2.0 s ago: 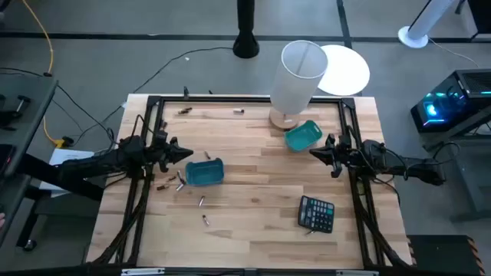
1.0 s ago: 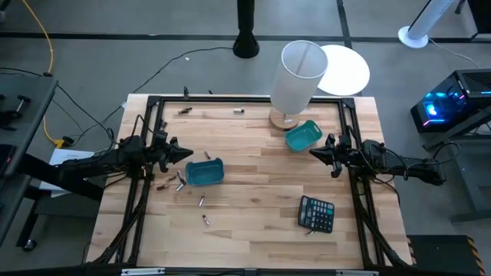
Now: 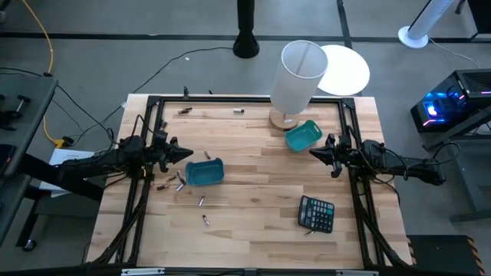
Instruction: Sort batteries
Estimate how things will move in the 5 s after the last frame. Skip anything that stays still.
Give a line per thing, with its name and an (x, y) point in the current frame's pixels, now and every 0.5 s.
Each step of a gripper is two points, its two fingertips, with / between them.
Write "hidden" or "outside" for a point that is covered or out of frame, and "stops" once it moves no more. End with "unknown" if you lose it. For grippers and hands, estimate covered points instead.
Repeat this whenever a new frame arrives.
robot's left gripper: (193, 153)/(193, 153) (193, 153)/(193, 153) (193, 153)/(193, 153) (193, 153)/(193, 153) (167, 128)/(167, 128) (172, 152)/(172, 152) (166, 141)/(166, 141) (166, 143)/(166, 143) stops
robot's right gripper: (309, 151)/(309, 151) (309, 151)/(309, 151) (340, 111)/(340, 111) (296, 131)/(296, 131) (249, 139)/(249, 139) (230, 178)/(230, 178) (220, 224)/(221, 217) (209, 221)/(213, 216) (204, 227)/(207, 220) (206, 222)/(209, 215) (213, 221)/(215, 215)

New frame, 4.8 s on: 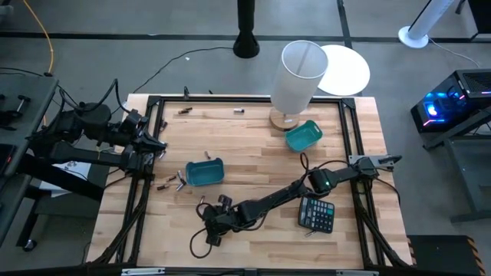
black calculator: (316, 214) (316, 214) (316, 214) (316, 214) (316, 214) (316, 214) (316, 214) (319, 213) (332, 206) stops
robot's left gripper: (166, 147)/(166, 147) (167, 145)/(167, 145) (184, 147)/(184, 147) (201, 143)/(201, 143) (222, 144)/(222, 144) (230, 160)/(230, 160) stops
robot's right gripper: (207, 223)/(210, 216) (219, 220)/(219, 219) (258, 186)/(258, 186) (295, 156)/(295, 156) (304, 163)/(304, 163) (304, 197)/(304, 197) (312, 223)/(312, 223) (290, 226)/(290, 226) (320, 199)/(320, 199) (302, 196)/(303, 195) (302, 198)/(307, 193)

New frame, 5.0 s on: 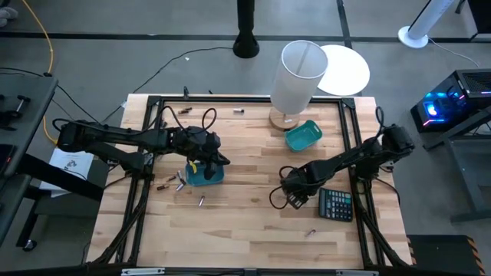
robot's left gripper: (230, 163)/(230, 163) (230, 163)/(230, 163) (230, 157)/(230, 157) (226, 144)/(226, 144) (226, 144)/(226, 144) (226, 144)/(226, 144) (225, 145)/(225, 145) (225, 143)/(225, 143) (224, 144)/(224, 144) (225, 140)/(225, 140) (222, 142)/(222, 142)
robot's right gripper: (302, 198)/(307, 193) (300, 200)/(302, 198) (302, 159)/(302, 159) (303, 128)/(306, 128) (298, 150)/(303, 147) (309, 218)/(310, 212) (310, 239)/(310, 232) (310, 238)/(310, 232) (308, 236)/(307, 231) (297, 190)/(297, 190) (304, 131)/(304, 131)

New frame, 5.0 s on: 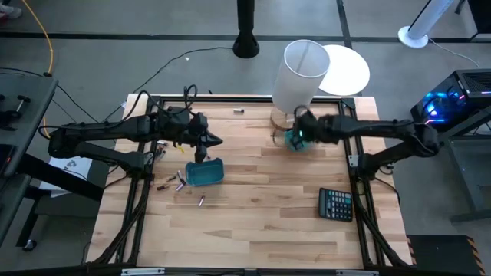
green bin: (303, 136) (303, 136) (303, 136) (302, 136) (298, 147) (291, 158) stops
blue bin: (205, 172) (205, 172) (205, 172) (205, 172) (205, 172) (205, 172) (208, 172) (218, 171) (234, 169) stops
robot's left gripper: (222, 142)/(222, 142) (221, 153)/(221, 153) (221, 150)/(221, 150) (221, 149)/(221, 149) (222, 148)/(222, 148) (219, 151)/(219, 151) (212, 173)/(212, 173) (229, 171)/(229, 171) (228, 156)/(228, 156) (200, 190)/(201, 192) (200, 201)/(207, 207)
robot's right gripper: (304, 131)/(304, 131) (299, 129)/(303, 128) (302, 142)/(306, 139) (300, 144)/(300, 144) (290, 158)/(290, 158) (278, 165)/(278, 165) (279, 149)/(279, 149) stops

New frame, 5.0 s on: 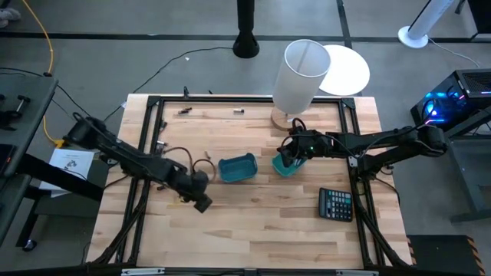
robot's left gripper: (200, 201)/(207, 207) (202, 200)/(210, 204) (199, 201)/(200, 201) (225, 162)/(225, 162) (232, 159)/(234, 168) (242, 158)/(243, 167) (249, 165)/(251, 172) (245, 169)/(246, 171) (247, 159)/(248, 160) (280, 158)/(280, 159) (263, 158)/(264, 167)
robot's right gripper: (277, 149)/(277, 149) (277, 151)/(277, 151) (277, 151)/(277, 151) (273, 150)/(273, 150) (273, 147)/(273, 147) (273, 148)/(273, 148) (273, 148)/(273, 148) (273, 148)/(273, 148) (273, 148)/(273, 148) (285, 128)/(285, 128) (286, 129)/(286, 129)

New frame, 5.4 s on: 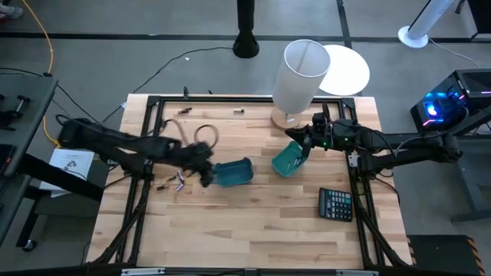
silver battery: (180, 176) (180, 176) (180, 176) hidden hidden hidden hidden (325, 179) hidden hidden hidden
robot's left gripper: (212, 166)/(215, 172) (174, 171)/(180, 172) (175, 173)/(181, 172) (179, 175)/(185, 174) (195, 164)/(196, 164) (253, 143)/(254, 144) (289, 155)/(290, 158) (259, 156)/(261, 164) (228, 162)/(232, 169) (229, 155)/(234, 162) (229, 156)/(234, 163)
robot's right gripper: (286, 132)/(286, 132) (286, 132)/(286, 132) (286, 132)/(286, 132) (286, 133)/(286, 133) (286, 132)/(286, 132) (289, 123)/(289, 123) (291, 119)/(291, 119) (291, 120)/(291, 120) (300, 169)/(300, 169) (331, 183)/(331, 183) (332, 185)/(335, 183)

